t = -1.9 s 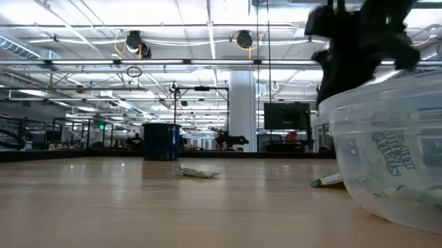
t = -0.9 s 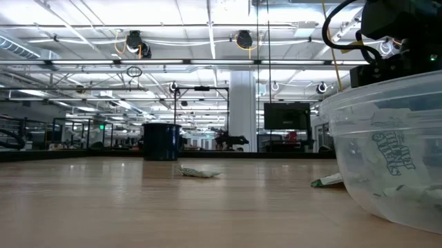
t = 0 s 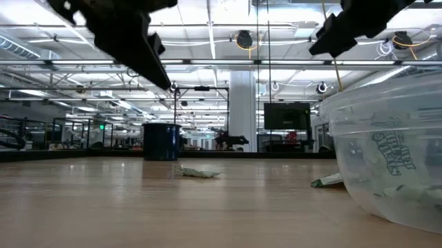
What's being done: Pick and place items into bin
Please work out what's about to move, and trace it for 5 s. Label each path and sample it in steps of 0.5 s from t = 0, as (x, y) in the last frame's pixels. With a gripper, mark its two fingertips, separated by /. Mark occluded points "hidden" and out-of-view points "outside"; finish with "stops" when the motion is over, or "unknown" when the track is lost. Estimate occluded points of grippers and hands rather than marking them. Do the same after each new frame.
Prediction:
crumpled pale green packet: (198, 172) (218, 148) (238, 123) (282, 116) (363, 133) (411, 152) (410, 172) (410, 176) stops
white packet with green end: (331, 180) (331, 180) (331, 180) (331, 180) (331, 180) (331, 180) (331, 180) (332, 180) (333, 179) (349, 168) (386, 142)
robot's left gripper: (171, 86)/(167, 84) (186, 153)/(182, 156) (191, 172)/(190, 172) (263, 54)/(262, 54) (384, 41)/(384, 41) (372, 93)/(376, 91) outside outside outside outside outside
robot's right gripper: (324, 47)/(319, 52) (322, 45)/(317, 50) (322, 45)/(317, 50) (322, 46)/(317, 50) (322, 46)/(317, 50) (334, 75)/(329, 78) (351, 71)/(337, 78) (357, 121)/(334, 123) (360, 162)/(335, 160) (358, 145)/(355, 145) (367, 100)/(366, 100)

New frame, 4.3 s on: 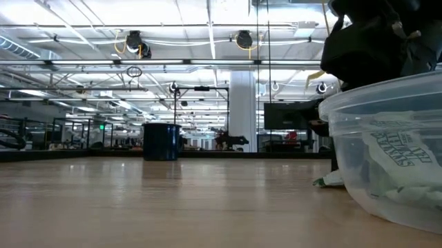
white packet with green end: (334, 179) (371, 152) (409, 125) (411, 131) (412, 147) (412, 173) (412, 178) stops
robot's left gripper: outside outside outside outside outside outside outside outside (88, 5)/(85, 0) (84, 14)/(80, 9) (95, 36)/(92, 31)
robot's right gripper: (365, 168)/(350, 167) (349, 103)/(346, 103) (394, 109)/(392, 109) (398, 117)/(396, 116) (398, 117)/(392, 115) (412, 106)/(403, 109) (384, 5)/(370, 16) outside outside outside (416, 1)/(395, 13)

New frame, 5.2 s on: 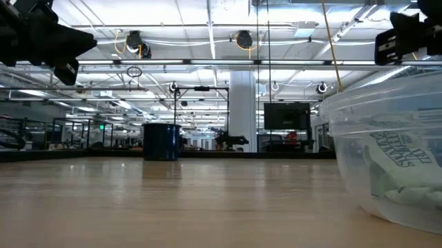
robot's right gripper: (414, 10)/(393, 20) (413, 30)/(393, 41) (414, 33)/(394, 44) stops

